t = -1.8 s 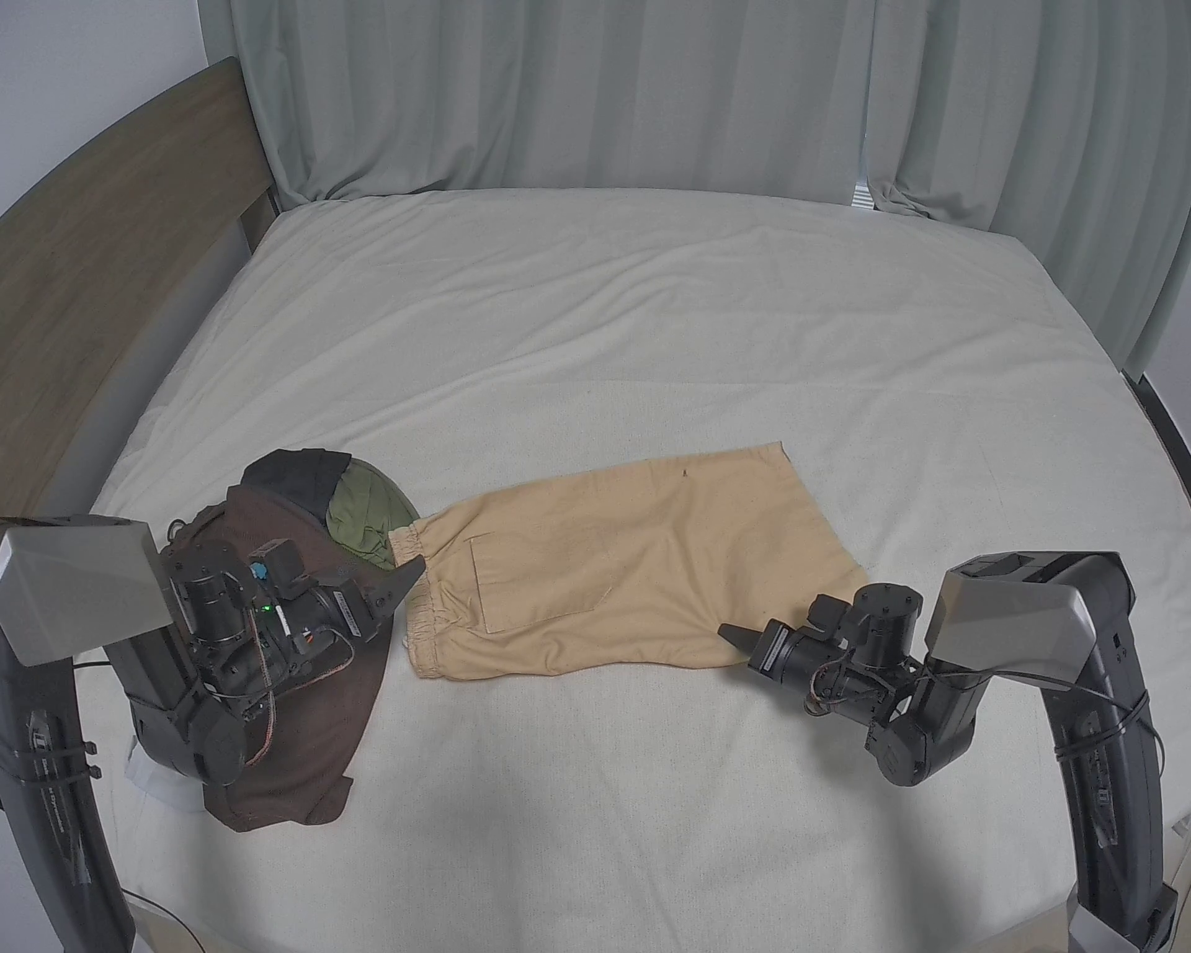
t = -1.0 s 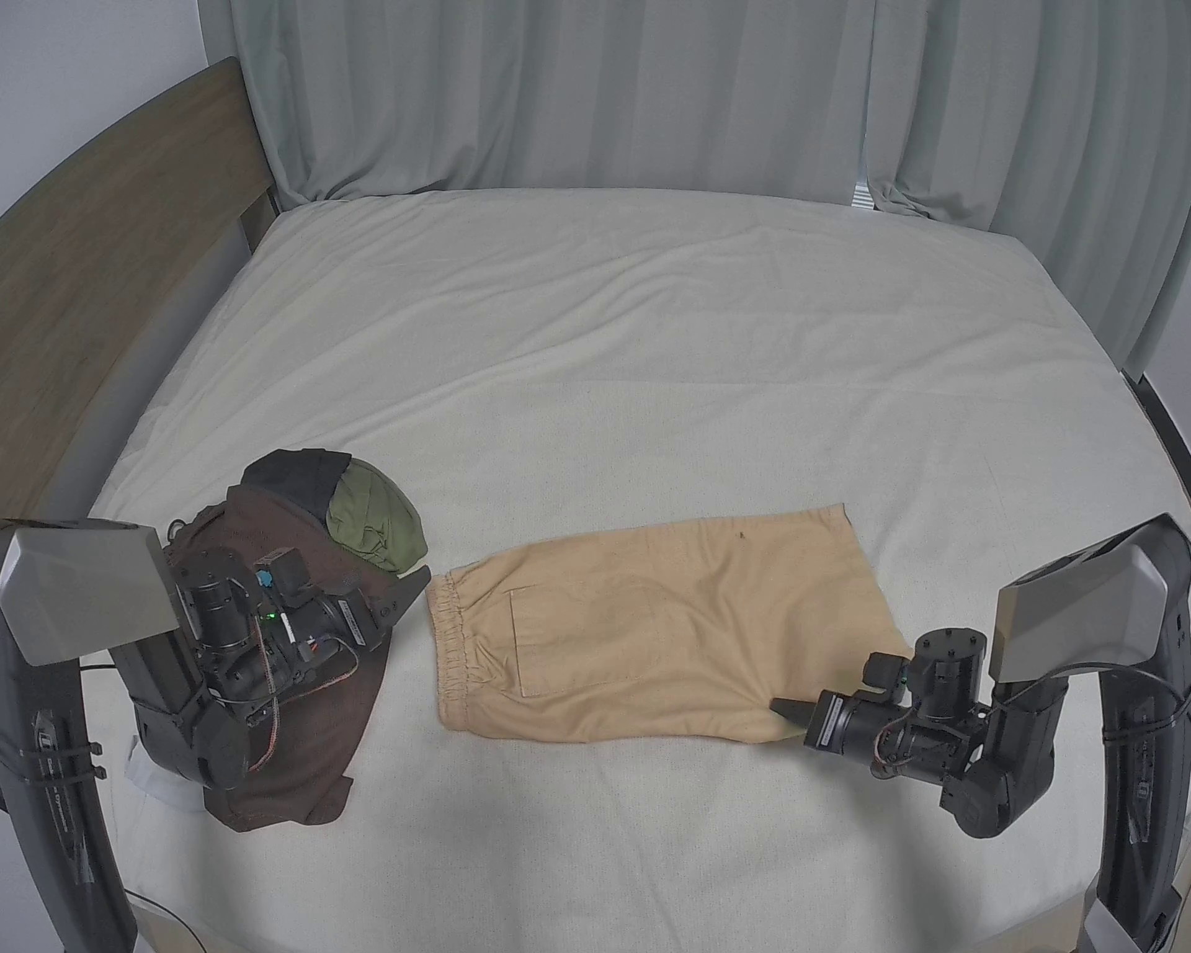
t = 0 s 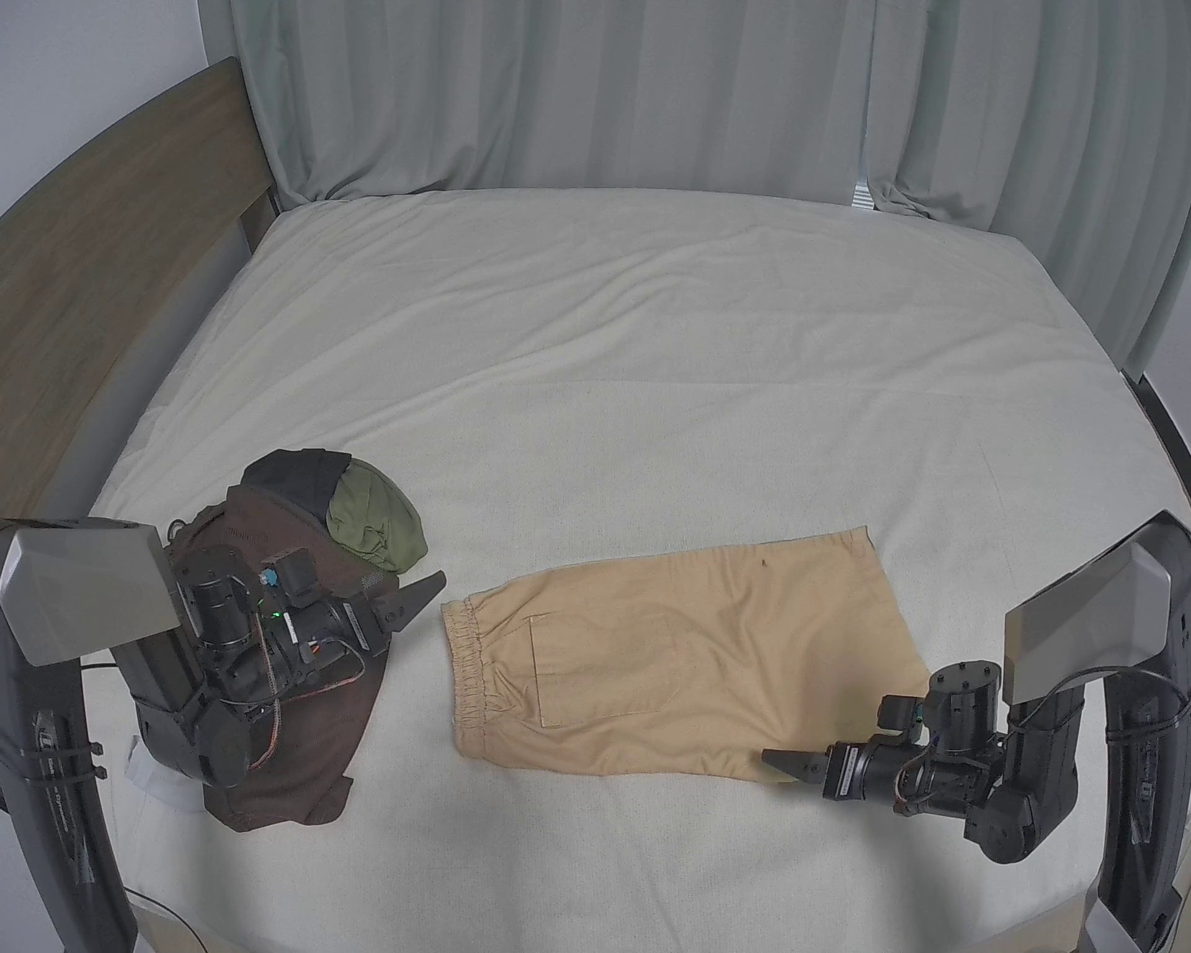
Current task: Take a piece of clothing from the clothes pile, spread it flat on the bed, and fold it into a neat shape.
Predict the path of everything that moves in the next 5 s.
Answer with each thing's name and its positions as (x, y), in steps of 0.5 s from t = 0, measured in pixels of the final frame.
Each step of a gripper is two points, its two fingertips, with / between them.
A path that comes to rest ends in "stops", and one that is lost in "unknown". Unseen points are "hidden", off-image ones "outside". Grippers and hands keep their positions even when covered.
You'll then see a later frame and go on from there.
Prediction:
robot's left gripper: (382, 571)/(440, 576) (396, 590)/(453, 599) (409, 606)/(465, 617) (411, 618)/(467, 628) (417, 642)/(473, 652) (438, 675)/(492, 680) (457, 699)/(510, 700) (485, 723)/(535, 713) (493, 708)/(542, 682) (514, 695)/(524, 690) (482, 694)/(492, 692)
robot's right gripper: (767, 747)/(825, 749) (772, 804)/(823, 779) (776, 727)/(817, 693) (813, 662)/(852, 619) (825, 650)/(864, 609) (824, 650)/(864, 609) (827, 648)/(866, 608) (825, 651)/(865, 611) (820, 659)/(861, 617) stops

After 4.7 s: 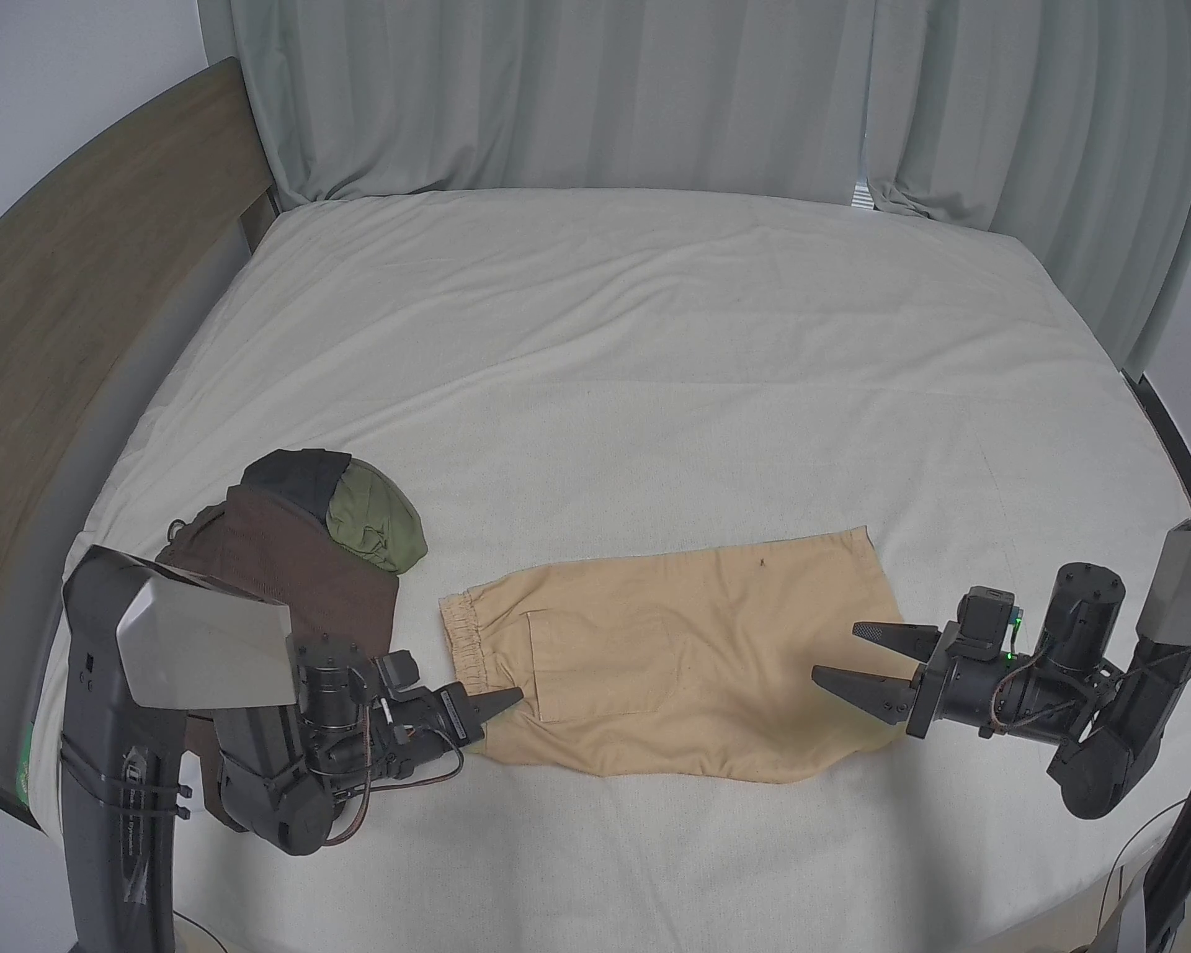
tan shorts: (690, 661) (678, 663) (666, 666) (653, 668) (637, 668) (619, 666) (606, 667) (610, 670) (627, 669) (648, 669) (666, 670)
robot's left gripper: (509, 695)/(519, 691) (475, 693)/(485, 691) (463, 689)/(473, 687) (452, 689)/(462, 689) (433, 665)/(444, 664) (410, 649)/(420, 648) (379, 644)/(390, 644) (409, 636)/(420, 637) (488, 625)/(499, 627) (540, 634)/(551, 638) (586, 638)/(598, 642)
robot's right gripper: (817, 666)/(859, 624) (815, 671)/(857, 629) (814, 672)/(856, 630) (812, 677)/(853, 635) (803, 689)/(844, 643) (798, 700)/(841, 651) (796, 703)/(839, 653) (796, 703)/(839, 653) (798, 700)/(841, 651) (799, 698)/(842, 649) (801, 689)/(844, 641)

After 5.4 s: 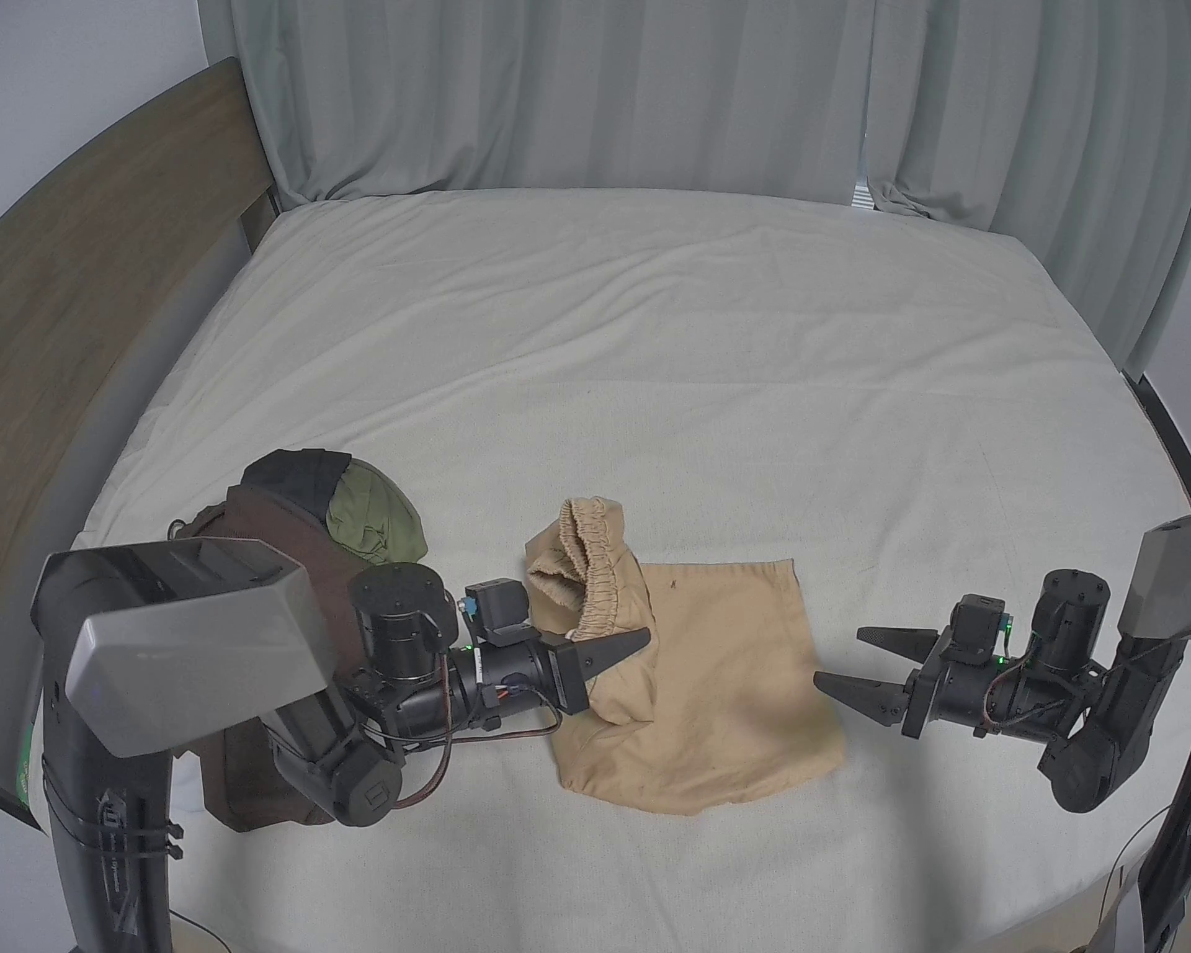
tan shorts: (681, 668) (692, 670) (703, 672) (705, 677) stops
robot's left gripper: (632, 630)/(644, 633) (684, 640)/(695, 642) (725, 657)/(737, 660) (722, 661)/(744, 665) (688, 649)/(748, 662) (636, 632)/(698, 648) (558, 599)/(620, 625) (446, 568)/(508, 606) (369, 563)/(426, 603) (362, 570)/(416, 611) (363, 571)/(417, 614)
robot's right gripper: (818, 673)/(862, 629) (835, 650)/(879, 612) (839, 641)/(882, 604) (842, 635)/(886, 599) (841, 638)/(885, 602) (838, 643)/(882, 607) (835, 647)/(879, 610) (825, 654)/(869, 615) (817, 654)/(859, 618) (814, 657)/(855, 619) (804, 684)/(847, 649)

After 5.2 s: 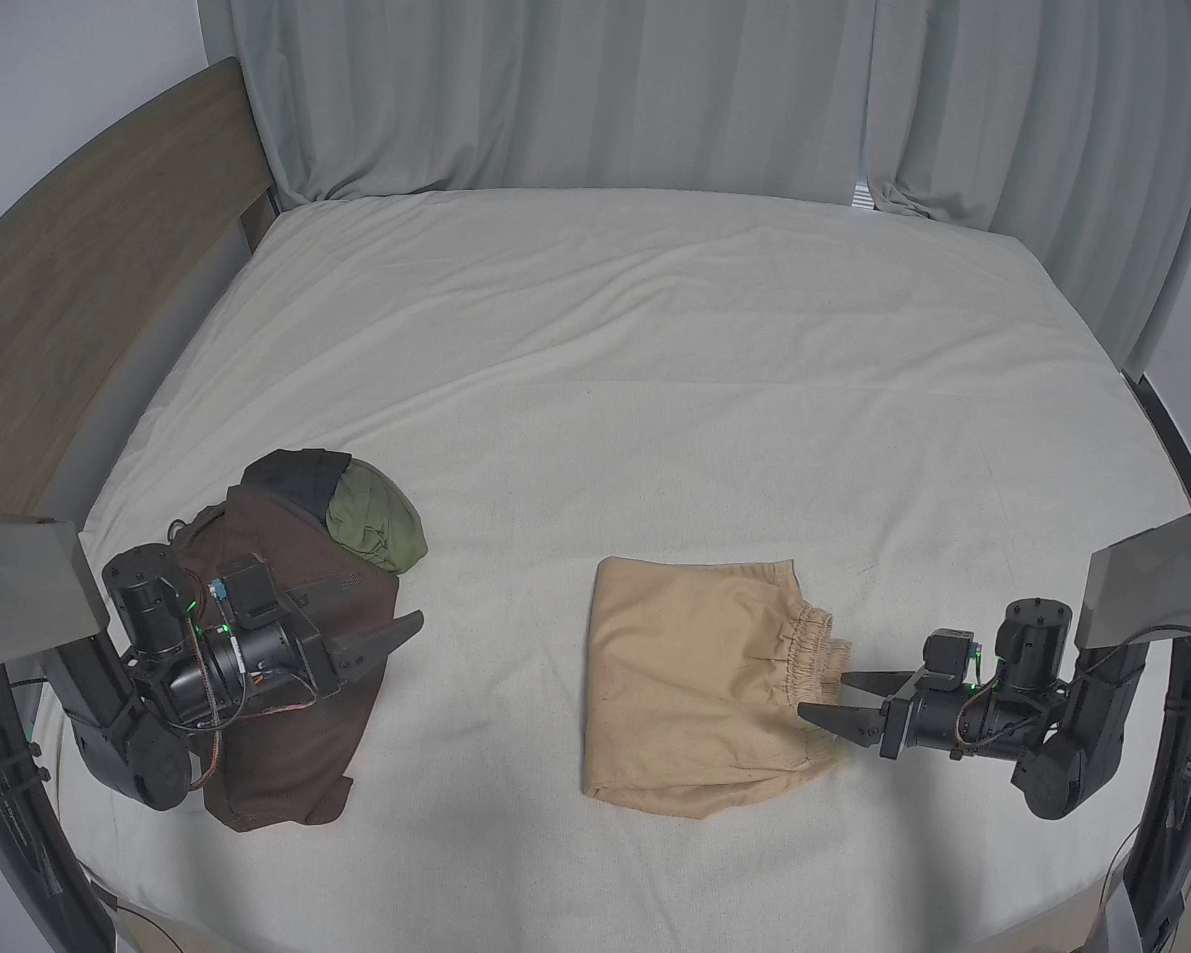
tan shorts: (711, 685) (711, 685) (711, 685) (711, 684) (713, 683) (707, 675) (700, 665) (694, 649) (690, 599) (687, 525) (679, 467)
robot's right gripper: (802, 701)/(845, 671) (801, 731)/(845, 713) (788, 749)/(836, 738) (759, 748)/(808, 744) (780, 745)/(788, 744) (770, 741)/(779, 739) (766, 684)/(774, 681) (763, 642)/(770, 639) (761, 580)/(767, 579) (755, 498)/(759, 499) (752, 408)/(755, 411)

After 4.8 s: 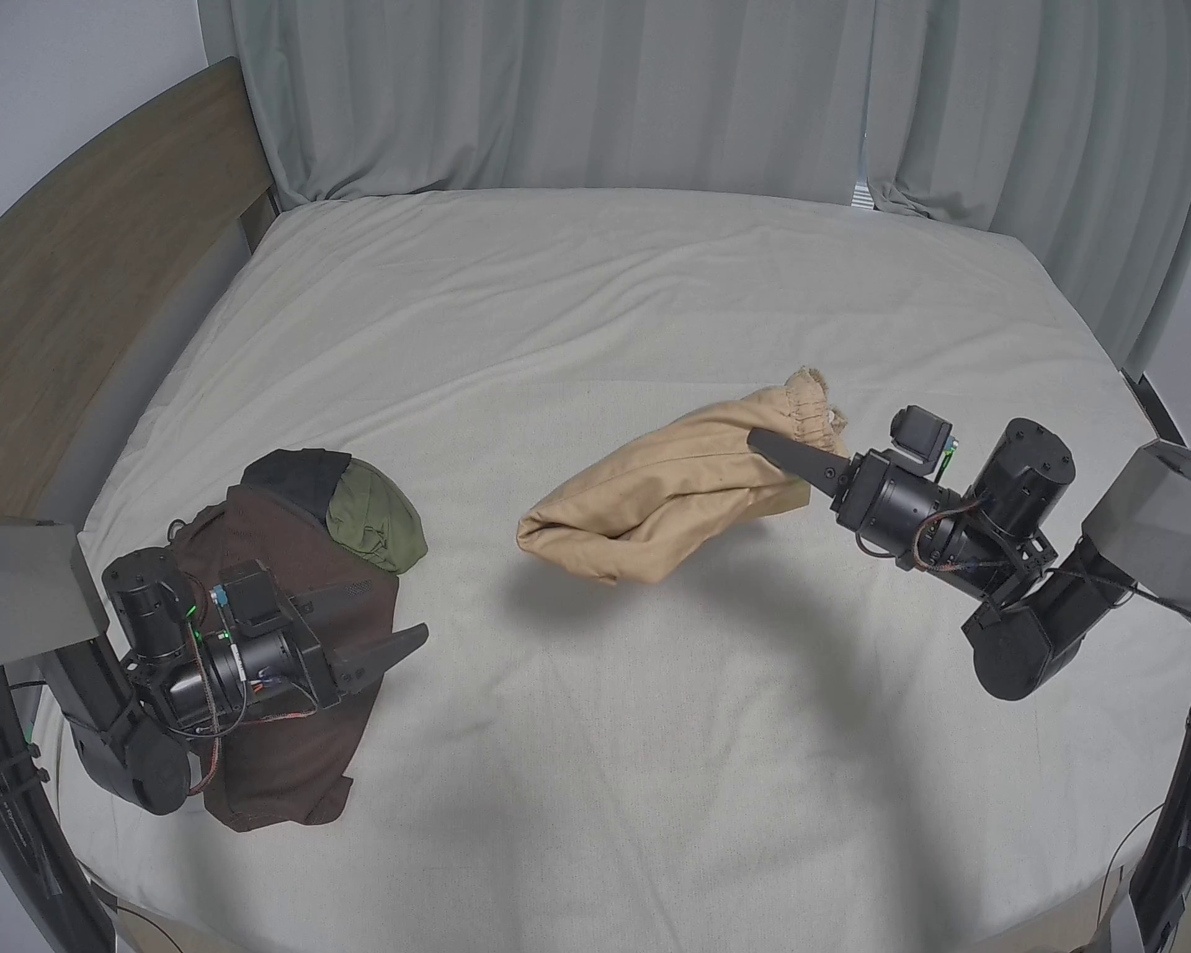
tan shorts: (685, 480) (671, 446) (666, 439) (670, 417) (668, 470) (667, 537) (671, 550) (667, 552) (665, 562) stops
robot's right gripper: (756, 432)/(759, 434) (739, 389)/(741, 392) (726, 394)/(728, 397) (727, 355)/(730, 358) (722, 435)/(725, 437) (733, 556)/(739, 557) (730, 594)/(740, 594) (722, 623)/(761, 617) (729, 532)/(767, 524) (698, 532)/(733, 530) (721, 548)/(756, 550)

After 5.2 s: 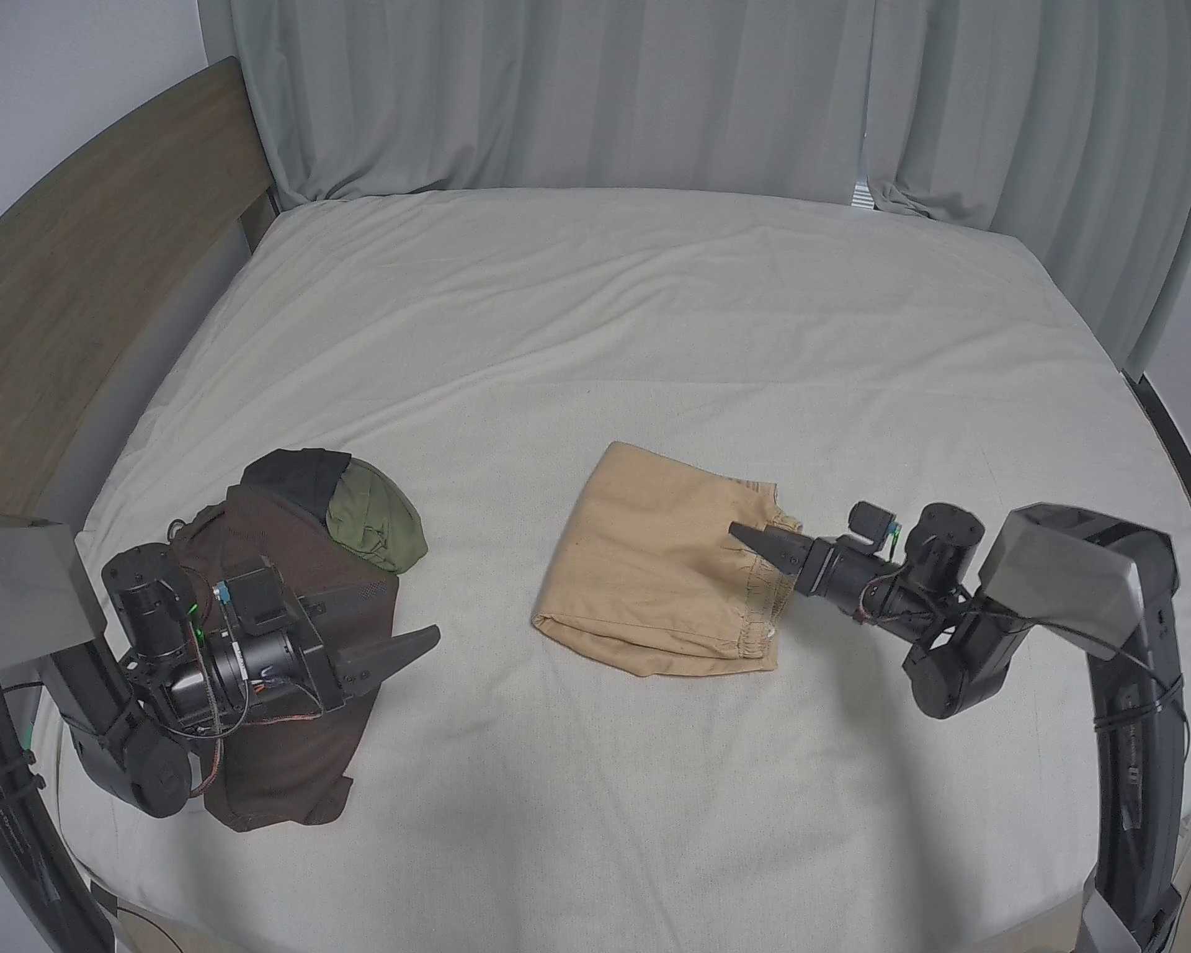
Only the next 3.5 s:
robot's left gripper: (385, 583)/(433, 632) (413, 582)/(457, 658) (359, 634)/(419, 759) (274, 672)/(340, 819) (175, 769)/(252, 940) (118, 812)/(205, 916) (51, 795)/(135, 842) (52, 796)/(136, 845)
robot's right gripper: (735, 525)/(770, 527) (856, 467)/(904, 449) (1010, 578)/(1065, 518) (1084, 677)/(1134, 592) (1107, 821)/(1165, 721) (1143, 773)/outside (1119, 800)/(1182, 755) (1122, 797)/(1183, 752)

